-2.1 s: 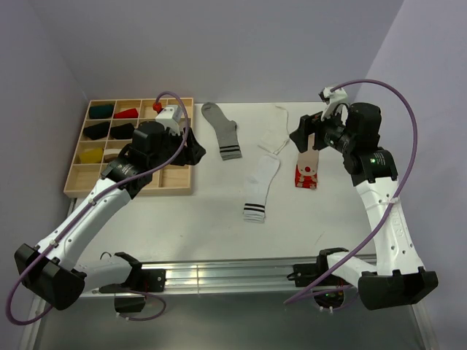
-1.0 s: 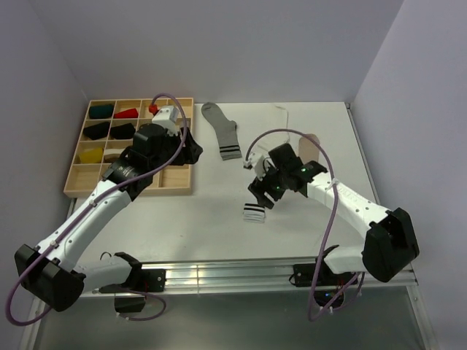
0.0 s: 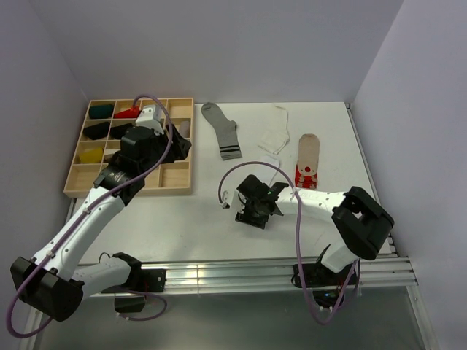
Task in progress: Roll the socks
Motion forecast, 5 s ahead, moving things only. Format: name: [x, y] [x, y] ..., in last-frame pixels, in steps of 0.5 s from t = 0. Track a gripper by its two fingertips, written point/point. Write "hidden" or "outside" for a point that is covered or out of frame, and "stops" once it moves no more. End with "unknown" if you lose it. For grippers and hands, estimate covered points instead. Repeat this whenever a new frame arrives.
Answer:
robot's left gripper: [174, 144]/[189, 142] [179, 151]/[193, 150] [194, 170]/[201, 169] [216, 186]/[221, 187] [237, 202]/[244, 208] [242, 206]/[248, 212] [245, 210]/[247, 212] [247, 212]/[248, 213] [247, 211]/[247, 211] [248, 215]/[248, 214] [247, 219]/[248, 219]
robot's right gripper: [254, 225]/[256, 215] [255, 221]/[255, 218] [249, 216]/[249, 215] [250, 218]/[250, 218] [252, 219]/[252, 219] [252, 218]/[252, 218] [252, 218]/[252, 218] [252, 216]/[254, 215] [260, 193]/[265, 189] [262, 208]/[265, 200] [256, 226]/[257, 216]

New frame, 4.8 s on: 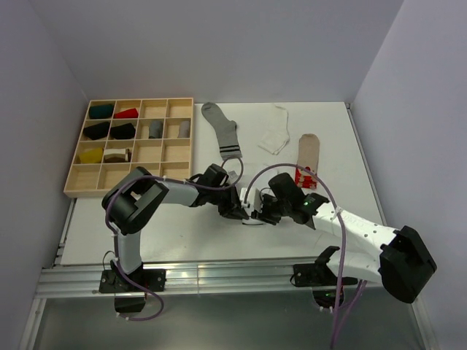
robot's left gripper: [247, 218]/[248, 218] [248, 219]/[248, 219] [247, 220]/[248, 219] [246, 219]/[247, 218] [239, 206]/[242, 204] [249, 200]/[253, 201] [255, 214]/[260, 216] [260, 215]/[260, 215] [262, 214]/[262, 214] [256, 214]/[256, 214] [256, 219]/[256, 219]
robot's right gripper: [258, 218]/[259, 208] [254, 228]/[254, 219] [254, 226]/[254, 221] [256, 222]/[256, 221] [262, 224]/[262, 223] [263, 220]/[263, 219] [263, 220]/[263, 220] [264, 220]/[264, 219] [266, 217]/[268, 215] [273, 195]/[276, 190] [267, 214]/[269, 202]

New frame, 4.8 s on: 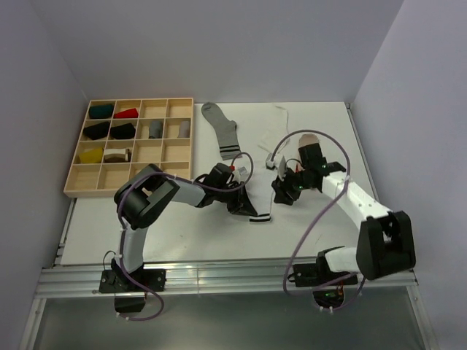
robot's left gripper: [256, 215]/[256, 215] [256, 222]/[256, 222] [256, 223]/[256, 223] [256, 222]/[256, 222] [252, 219]/[252, 219] [245, 210]/[248, 208] [245, 199]/[249, 200] [256, 217]/[260, 220] [261, 219]/[261, 220] [262, 220]/[262, 220] [258, 223]/[258, 223]
robot's right gripper: [274, 201]/[277, 192] [264, 228]/[264, 216] [260, 231]/[260, 220] [260, 229]/[260, 225] [260, 224]/[260, 221] [262, 223]/[262, 222] [263, 224]/[263, 223] [265, 225]/[265, 224] [266, 225]/[267, 224] [267, 222]/[270, 219] [272, 207]/[275, 201]

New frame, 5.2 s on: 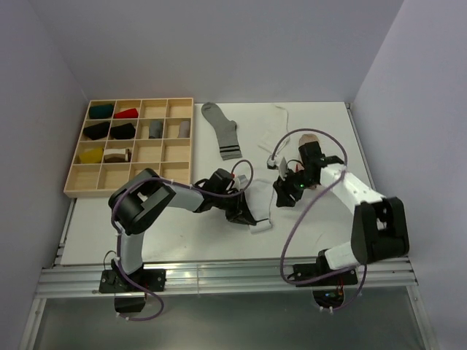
robot's left gripper: [255, 224]/[255, 224] [252, 226]/[252, 226] [252, 225]/[252, 225] [252, 224]/[252, 224] [247, 222]/[248, 221] [238, 208]/[242, 207] [238, 205]/[244, 207] [246, 208]/[253, 213] [251, 213]/[255, 217] [259, 215]/[259, 215] [259, 215]/[259, 215]
robot's right gripper: [276, 205]/[280, 196] [266, 225]/[266, 213] [261, 232]/[260, 220] [259, 231]/[258, 224] [257, 227]/[257, 223] [258, 221]/[258, 219] [258, 218]/[258, 217] [258, 218]/[258, 217] [258, 218]/[258, 217] [260, 218]/[262, 214] [269, 200]/[272, 195]

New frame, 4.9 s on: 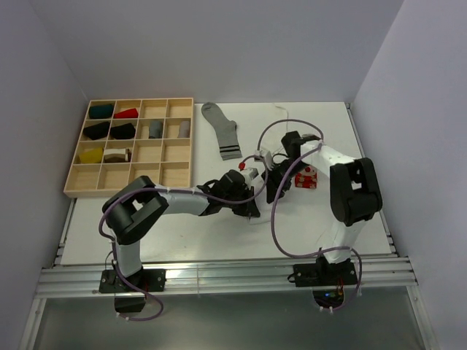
white sock with black stripes: [259, 202] [259, 205] [258, 207] [256, 208] [255, 207] [254, 206] [253, 206] [252, 206] stops
robot's left gripper: [259, 215]/[259, 215] [258, 222]/[258, 222] [257, 229]/[257, 229] [257, 229]/[257, 229] [254, 228]/[256, 227] [245, 213]/[252, 210] [246, 201]/[253, 199] [250, 203]/[250, 203] [239, 199]/[239, 199] [235, 197]/[235, 197] [234, 197]/[234, 197]
robot's right gripper: [267, 202]/[270, 196] [276, 200]/[279, 192] [264, 228]/[264, 216] [261, 239]/[259, 227] [258, 233]/[258, 229] [254, 228]/[253, 225] [253, 227]/[252, 224] [252, 227]/[252, 223] [254, 226]/[253, 222] [251, 220]/[251, 218] [250, 218]/[250, 216]

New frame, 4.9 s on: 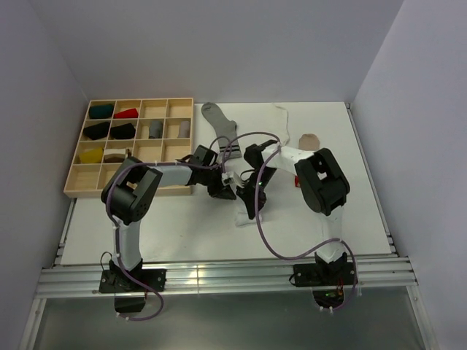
white sock with black stripes: [249, 206] [249, 206] [249, 206] [249, 206] [250, 206] [252, 206] [254, 206] [258, 206] [264, 206] [265, 206] [262, 209]
robot's left gripper: [234, 197]/[234, 197] [226, 194]/[231, 192] [215, 191]/[220, 190] [238, 198]/[244, 204] [240, 208]/[246, 215] [247, 211]/[252, 218] [252, 216]/[252, 216] [257, 215]/[257, 215] [262, 213]/[262, 213] [261, 213]/[261, 213] [258, 218]/[258, 218]
robot's right gripper: [250, 218]/[250, 217] [250, 218]/[250, 217] [251, 219]/[251, 218] [251, 220]/[252, 219] [252, 219]/[252, 218] [253, 219]/[253, 218] [254, 219]/[255, 218] [257, 211]/[259, 208] [260, 183]/[264, 179] [278, 161]/[283, 157] [276, 210]/[280, 200]

